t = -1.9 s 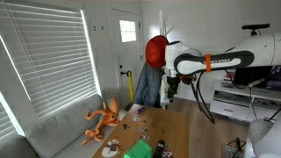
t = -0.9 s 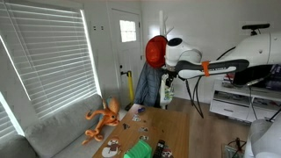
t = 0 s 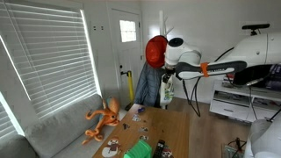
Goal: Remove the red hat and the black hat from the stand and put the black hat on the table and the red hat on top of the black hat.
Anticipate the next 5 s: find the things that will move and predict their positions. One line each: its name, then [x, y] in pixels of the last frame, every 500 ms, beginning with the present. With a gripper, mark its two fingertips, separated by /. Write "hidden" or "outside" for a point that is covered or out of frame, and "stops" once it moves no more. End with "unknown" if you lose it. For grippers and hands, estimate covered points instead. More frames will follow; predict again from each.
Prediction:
red hat: [157, 52] [157, 52] [157, 52] [157, 52] [156, 52] [155, 52] [152, 51] [148, 52] [143, 64] [138, 76] [136, 89]
gripper: [172, 74]/[166, 82] [169, 65]/[160, 72] [166, 60]/[156, 64] [162, 56]/[151, 58] [159, 54]/[150, 56] [156, 53]/[153, 54] [153, 52]/[152, 53] [149, 50]/[148, 50] [143, 53]/[142, 53] [138, 69]/[138, 69] [139, 86]/[139, 86]

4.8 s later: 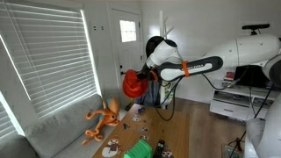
red hat: [135, 84] [138, 96] [141, 106] [147, 116] [150, 122] stops
gripper: [138, 80]/[138, 80] [142, 93]/[142, 93] [147, 101]/[147, 101] [150, 103]/[147, 103] [152, 93]/[146, 93] [157, 76]/[149, 78] [161, 70]/[152, 73] [165, 66]/[157, 69] [169, 56]/[160, 60] [165, 53]/[156, 56] [161, 53]/[156, 55]

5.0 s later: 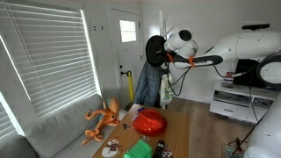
black hat: [157, 51] [152, 52] [146, 53] [141, 54] [140, 65] [148, 78] [154, 92] [158, 97] [160, 108] [157, 108] [153, 108]
gripper: [161, 53]/[156, 55] [157, 51]/[157, 51] [150, 47]/[149, 47] [140, 51]/[139, 51] [141, 60]/[140, 59] [150, 71]/[149, 71] [161, 86]/[160, 86] [162, 90]/[161, 89] [163, 99]/[163, 99] [162, 101]/[162, 101] [160, 99]/[160, 99]

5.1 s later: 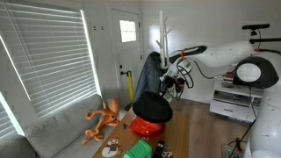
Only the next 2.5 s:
black hat: [152, 108] [151, 112] [151, 115] [151, 119] [150, 121] [150, 121]
gripper: [159, 100]/[159, 99] [156, 105]/[156, 104] [157, 107]/[157, 106] [157, 108]/[157, 105] [155, 101]/[155, 95] [157, 90]/[156, 88]

